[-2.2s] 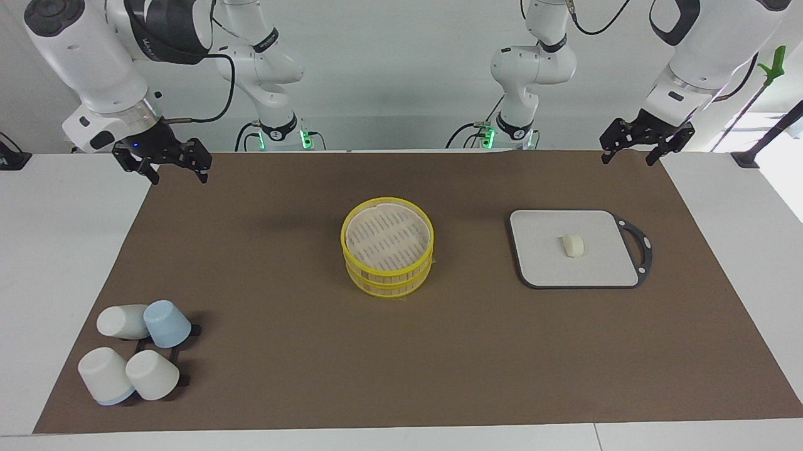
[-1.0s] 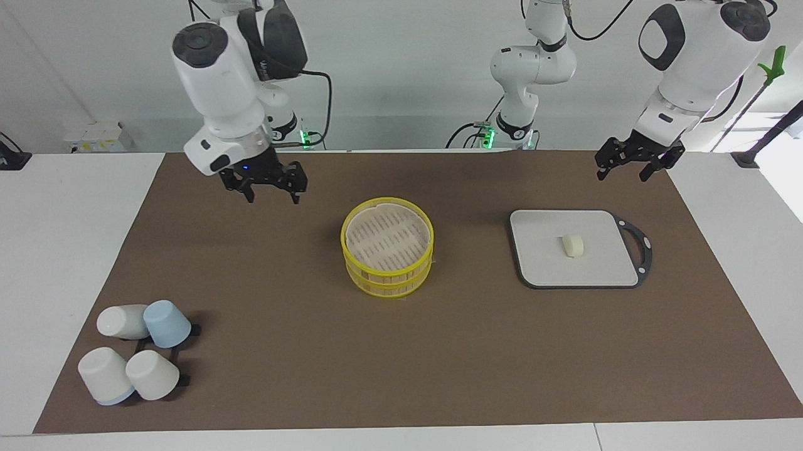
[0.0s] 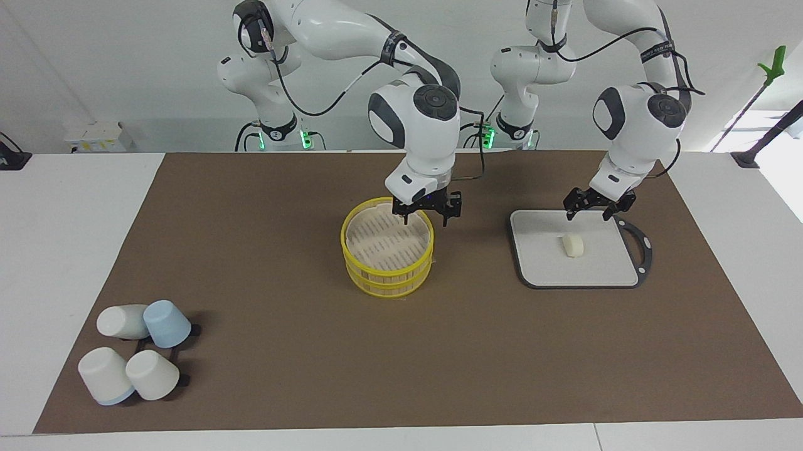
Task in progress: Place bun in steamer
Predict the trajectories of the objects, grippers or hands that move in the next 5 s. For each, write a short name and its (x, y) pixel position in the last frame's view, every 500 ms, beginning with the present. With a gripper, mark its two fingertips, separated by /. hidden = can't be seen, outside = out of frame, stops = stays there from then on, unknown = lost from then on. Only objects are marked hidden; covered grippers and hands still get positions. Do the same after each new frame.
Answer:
yellow-rimmed steamer lid: (388, 241) (388, 241) (388, 241) (387, 240) (384, 240) (339, 240) (281, 234) (258, 230) (251, 231) stops
small white bun: (572, 246) (572, 246) (572, 246) (572, 246) (574, 247) (577, 247) (568, 246) (512, 245) (437, 244) (398, 244) (393, 246)
robot's left gripper: (571, 219)/(605, 219) (566, 236)/(598, 236) (563, 241)/(595, 241) (561, 249)/(593, 248) (561, 251)/(591, 250) (570, 251)/(578, 251) (574, 248)/(581, 247) (504, 251)/(512, 249) (422, 245)/(432, 244) (389, 251)/(400, 250) (378, 249)/(402, 248)
robot's right gripper: (408, 223)/(443, 224) (416, 227)/(449, 228) (414, 229)/(445, 230) (416, 234)/(442, 235) (429, 236)/(433, 236) (391, 243)/(395, 243) (328, 229)/(333, 229) (310, 224)/(315, 224) stops

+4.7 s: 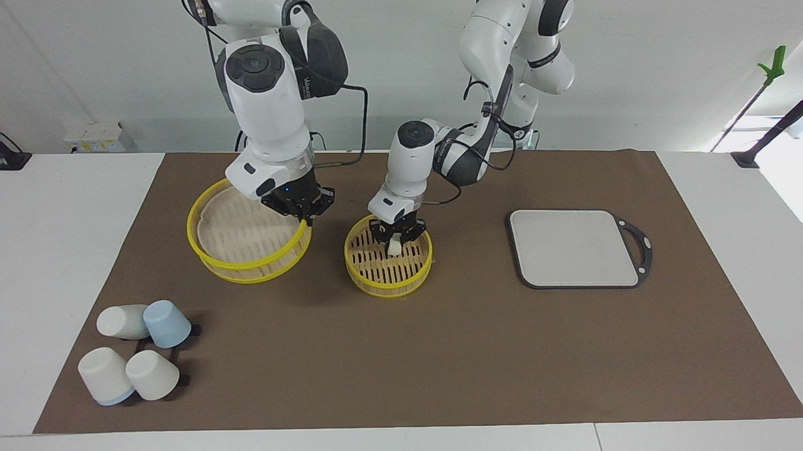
yellow-rimmed steamer lid: (248, 231) (249, 231) (251, 232) (325, 229) (375, 232) (393, 236) (389, 239) stops
robot's left gripper: (386, 251)/(398, 250) (374, 247)/(407, 245) (418, 239)/(452, 233) (511, 212)/(547, 206) (589, 182)/(627, 180) (598, 173)/(638, 171) stops
robot's right gripper: (305, 223)/(309, 223) (305, 223)/(309, 223) (307, 226)/(311, 226) (376, 225)/(380, 225) (428, 230)/(432, 230) (436, 235)/(439, 235) (431, 240)/(434, 240) (430, 243)/(433, 243) (422, 242)/(444, 242) (388, 240)/(428, 241) (265, 225)/(311, 222)

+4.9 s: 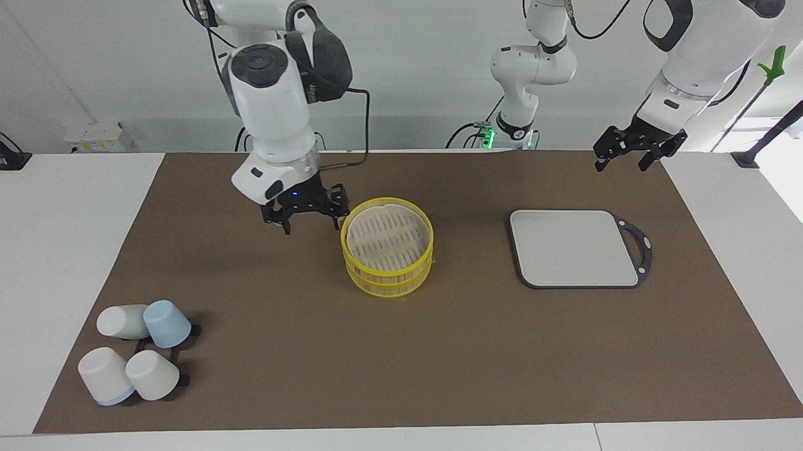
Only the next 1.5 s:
robot's right gripper: (291, 231)/(336, 227) (203, 213)/(249, 208) (171, 197)/(215, 195) (158, 198)/(202, 197)

